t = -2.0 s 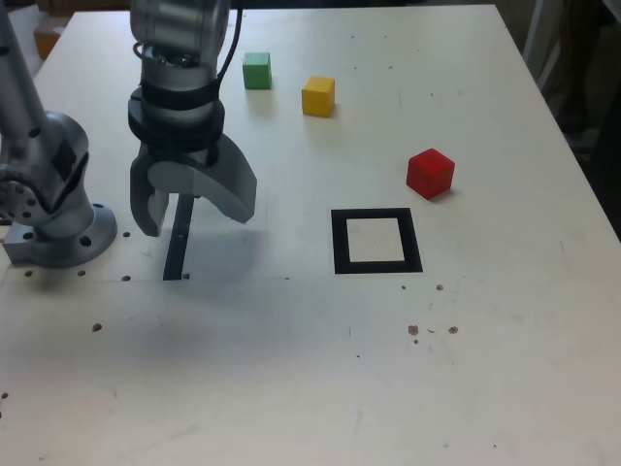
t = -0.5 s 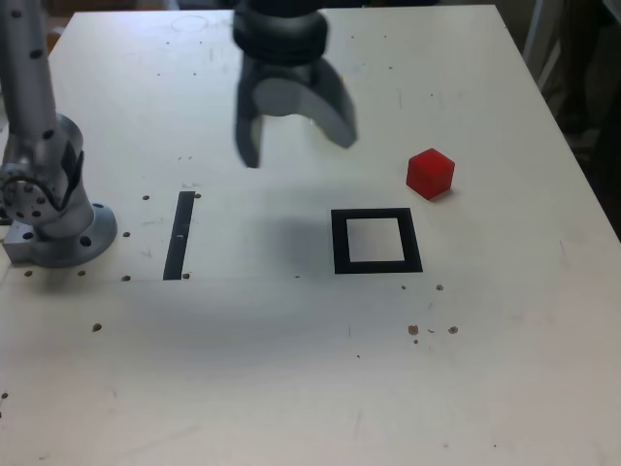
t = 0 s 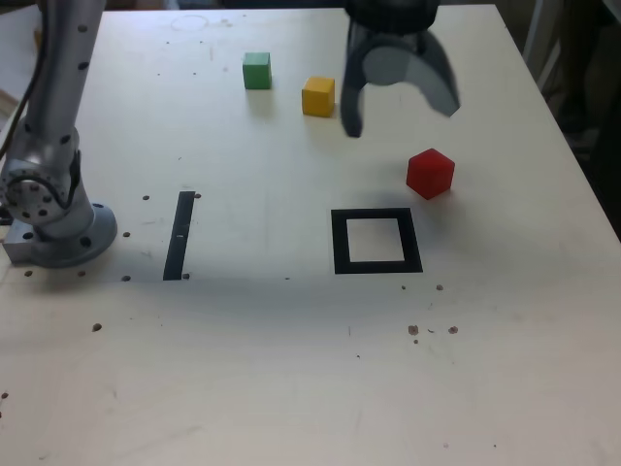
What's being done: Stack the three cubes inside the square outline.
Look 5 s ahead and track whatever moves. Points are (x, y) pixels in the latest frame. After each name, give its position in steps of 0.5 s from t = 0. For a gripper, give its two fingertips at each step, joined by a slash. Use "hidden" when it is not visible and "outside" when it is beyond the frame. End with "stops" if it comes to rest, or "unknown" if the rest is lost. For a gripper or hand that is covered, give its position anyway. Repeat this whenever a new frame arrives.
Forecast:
red cube: (430, 174) (430, 174) (430, 174) (430, 174) (430, 174) (429, 172) (421, 166) (388, 185) (366, 205) (372, 224) (374, 230)
robot gripper: (354, 135)/(451, 115) (372, 153)/(459, 127) (390, 171)/(467, 139) (408, 188)/(475, 151) (411, 192)/(466, 164) (413, 192)/(455, 171) (406, 185)/(448, 167) (366, 201)/(417, 194) (341, 220)/(396, 217) (345, 240)/(402, 237) (348, 246)/(404, 243)

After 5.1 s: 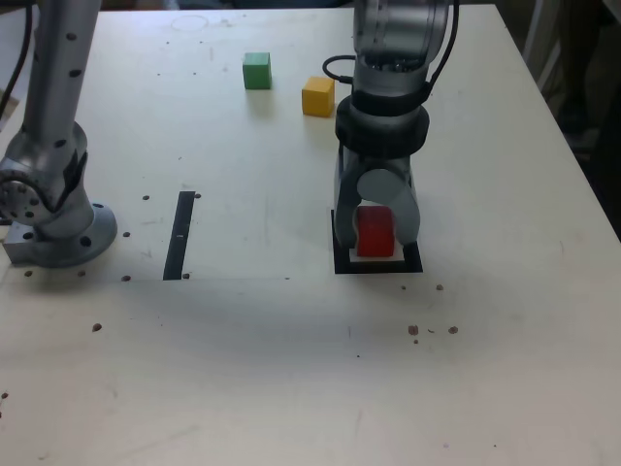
yellow cube: (318, 96) (318, 96) (318, 96) (318, 96) (318, 96) (318, 96) (318, 96) (322, 100) (338, 108) (354, 116) (365, 134)
robot gripper: (348, 247)/(405, 244) (335, 233)/(405, 228) (308, 146)/(387, 130) (298, 116)/(375, 102) (293, 105)/(366, 95) (290, 97)/(357, 92) (293, 102)/(349, 102) (298, 108)/(343, 110) (312, 119)/(362, 122) (326, 130)/(380, 134) (336, 150)/(393, 153)

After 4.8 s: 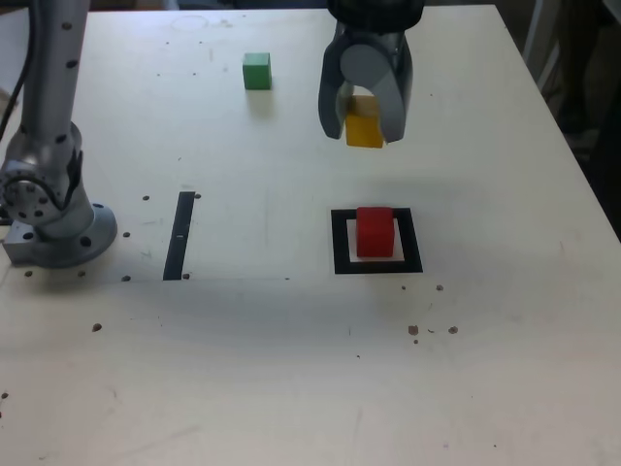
yellow cube: (364, 121) (367, 152) (370, 182) (374, 194) (378, 202) stops
robot gripper: (335, 137)/(391, 141) (338, 170)/(395, 173) (341, 204)/(400, 204) (345, 217)/(404, 216) (349, 224)/(408, 223) (346, 223)/(405, 222) (346, 218)/(408, 216) (332, 187)/(416, 177) (280, 97)/(374, 73) (213, 45)/(295, 22) (213, 57)/(290, 37)

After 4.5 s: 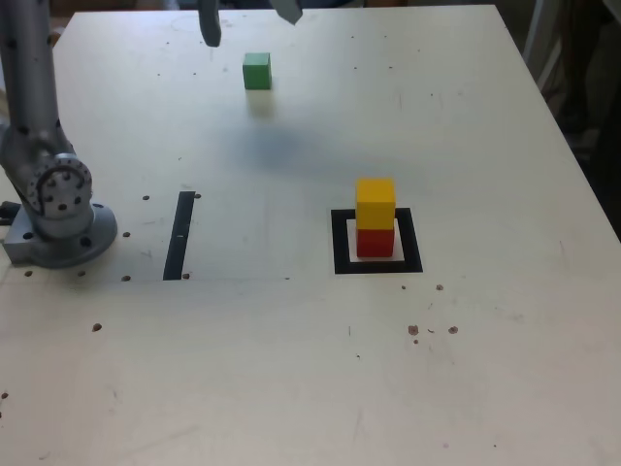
green cube: (257, 71) (257, 71) (257, 71) (257, 71) (257, 71) (257, 71) (262, 67) (288, 46) (303, 68) (335, 115) (358, 139)
robot gripper: (213, 45)/(295, 22) (213, 57)/(290, 37) (213, 69)/(285, 51) (216, 78)/(281, 63) (227, 77)/(282, 69) (236, 77)/(280, 75) (243, 74)/(281, 74) (262, 57)/(308, 57) (274, 83)/(329, 81) (305, 135)/(366, 131) (329, 161)/(391, 157)

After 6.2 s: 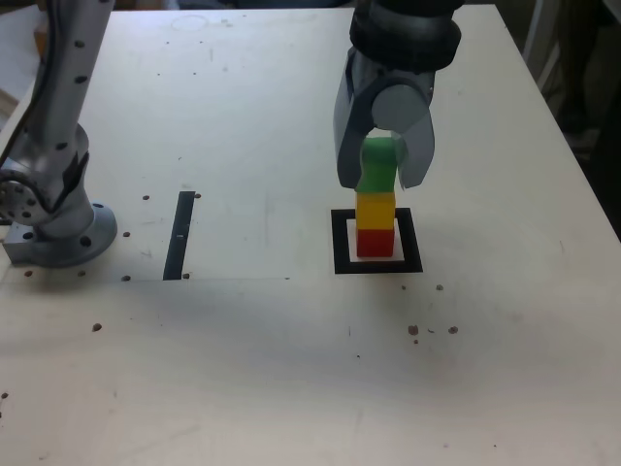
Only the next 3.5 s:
robot gripper: (349, 185)/(408, 185) (349, 185)/(417, 183) (348, 185)/(426, 180) (279, 176)/(364, 167) (192, 165)/(285, 152) (121, 163)/(218, 148) (111, 203)/(204, 188) (103, 234)/(192, 219)

